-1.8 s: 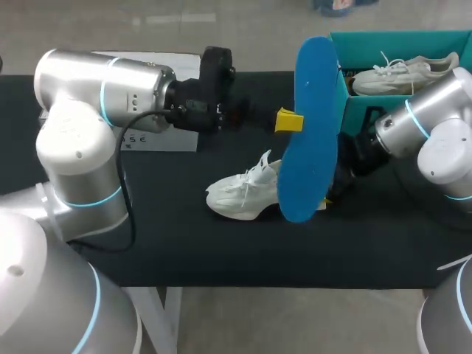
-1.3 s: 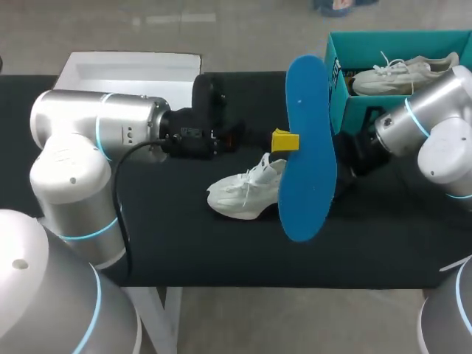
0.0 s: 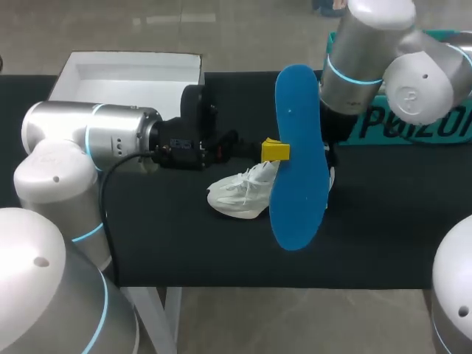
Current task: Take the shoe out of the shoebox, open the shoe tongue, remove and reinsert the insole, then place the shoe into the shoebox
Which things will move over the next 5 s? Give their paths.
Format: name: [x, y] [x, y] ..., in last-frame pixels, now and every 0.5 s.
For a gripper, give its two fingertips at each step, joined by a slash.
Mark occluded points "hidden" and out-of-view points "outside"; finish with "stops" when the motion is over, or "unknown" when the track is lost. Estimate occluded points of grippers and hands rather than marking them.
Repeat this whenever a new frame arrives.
white sneaker: [270, 187] [270, 187] [270, 187] [270, 187] [270, 187] [270, 187] [270, 187] [271, 183] [274, 172] [278, 163] [285, 163]
robot's right gripper: [317, 181]/[313, 151] [319, 178]/[318, 151] [319, 178]/[318, 152] [319, 179]/[318, 152] [310, 169]/[310, 142] [292, 171]/[292, 143] [282, 175]/[280, 153] [280, 172]/[280, 170] [287, 161]/[288, 160] [291, 152]/[292, 151] [294, 154]/[296, 154]

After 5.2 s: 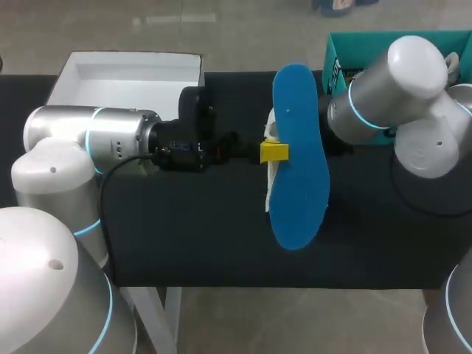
blue and black insole: [299, 159] [299, 159] [299, 159] [299, 159] [299, 159] [299, 159] [299, 159] [299, 159] [294, 135] [284, 95] [287, 84]
white sneaker: [288, 165] [288, 170] [288, 174] stops
robot's left gripper: [287, 151]/[287, 151] [287, 151]/[287, 151] [287, 151]/[287, 151] [287, 151]/[287, 151] [287, 151]/[287, 151] [287, 151]/[287, 151] [287, 151]/[287, 151] [287, 151]/[287, 151] [285, 134]/[284, 135] [273, 100]/[273, 101] [273, 83]/[272, 84]
robot's right gripper: [298, 160]/[299, 161] [295, 164]/[296, 165] [298, 167]/[299, 167] [284, 138]/[306, 146] [297, 126]/[316, 146] [345, 77]/[348, 108] [352, 49]/[349, 86] [356, 42]/[351, 83] stops

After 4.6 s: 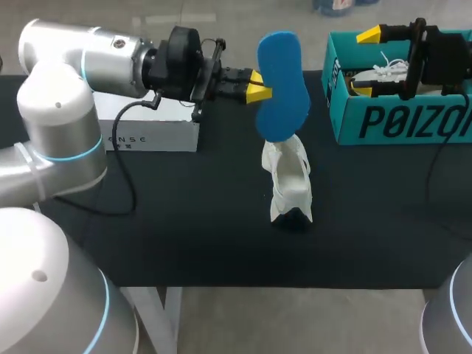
blue and black insole: [282, 87] [289, 83] [295, 79] [303, 75] [319, 80] [332, 88] [335, 93] [331, 101] [326, 109] [315, 109] [305, 109]
robot's left gripper: [272, 92]/[271, 93] [273, 83]/[272, 84] [279, 76]/[279, 77] [291, 76]/[290, 77] [308, 87]/[308, 88] [326, 91]/[326, 92] [327, 93]/[327, 94] [321, 72]/[303, 97] [302, 48]/[264, 81] [305, 31]/[259, 49] [320, 30]/[271, 33]
robot's right gripper: [356, 42]/[351, 83] [356, 42]/[352, 83] [356, 42]/[351, 83] [352, 36]/[346, 77] [346, 33]/[340, 72] [338, 48]/[335, 75] [337, 67]/[337, 69] [334, 75]/[334, 77] [328, 85]/[328, 87] [317, 88]/[317, 90] [308, 86]/[309, 88]

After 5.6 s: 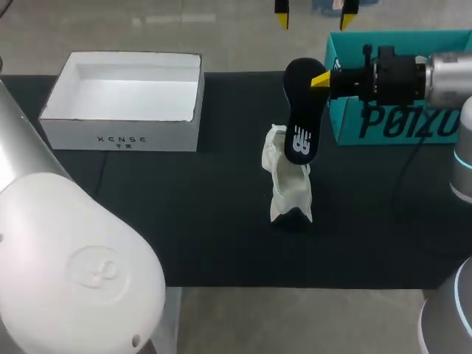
blue and black insole: [304, 108] [307, 104] [308, 102] [312, 99] [324, 85] [334, 71] [338, 62] [335, 63] [330, 65] [334, 63] [344, 55]
robot's left gripper: [337, 28]/[288, 27] [334, 30]/[285, 31] [336, 29]/[287, 30] [342, 12]/[292, 24] [322, 2]/[277, 27] outside/[281, 32] outside/[299, 43] [314, 20]/[310, 46] [318, 37]/[317, 45] [319, 41]/[319, 43] [333, 32]/[332, 34]
robot's right gripper: [311, 84]/[311, 86] [314, 80]/[314, 82] [314, 79]/[314, 81] [317, 78]/[317, 80] [328, 59]/[328, 61] [335, 47]/[335, 49] [339, 34]/[339, 36] [333, 38]/[332, 40] [328, 39]/[328, 41] [337, 26]/[334, 42] [365, 29]/[367, 70]

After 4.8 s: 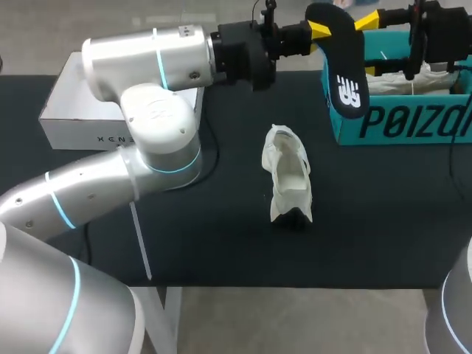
blue and black insole: [341, 58] [348, 51] [339, 59] [330, 76] [325, 107] [316, 123] [314, 135] [311, 148] [308, 164] [304, 181] [301, 190]
robot's left gripper: [328, 35]/[328, 37] [333, 30]/[332, 32] [325, 38]/[325, 40] [316, 56]/[316, 59] [313, 87]/[313, 89] [300, 104]/[300, 107] [302, 111]/[301, 113] [296, 139]/[296, 141] [295, 154]/[294, 156] [291, 171]/[290, 173] [293, 181]/[292, 182]
robot's right gripper: [356, 29]/[354, 63] [365, 26]/[368, 67] [384, 38]/[388, 77] [413, 57]/[420, 88] [420, 69]/[429, 97] [448, 73]/[458, 101] [443, 79]/[455, 105] stops

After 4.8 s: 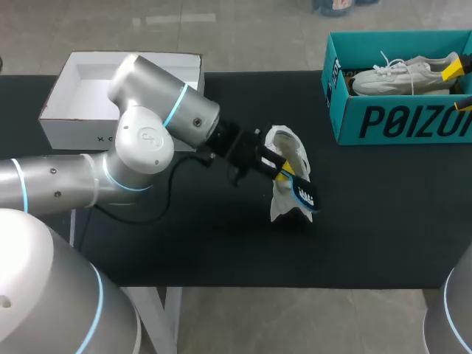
blue and black insole: [301, 188] [301, 192] [298, 184] [296, 182] [295, 179] [294, 175] [293, 171] [293, 168] [292, 168] [292, 167] [291, 164]
robot's left gripper: [292, 176]/[291, 178] [291, 182]/[290, 183] [286, 176]/[285, 177] [296, 170]/[289, 180] [285, 180]/[284, 181] [290, 170]/[285, 175] [287, 180]/[285, 182] [286, 170]/[285, 172] [295, 171]/[282, 185] [290, 174]/[289, 175] [299, 166]/[292, 175]

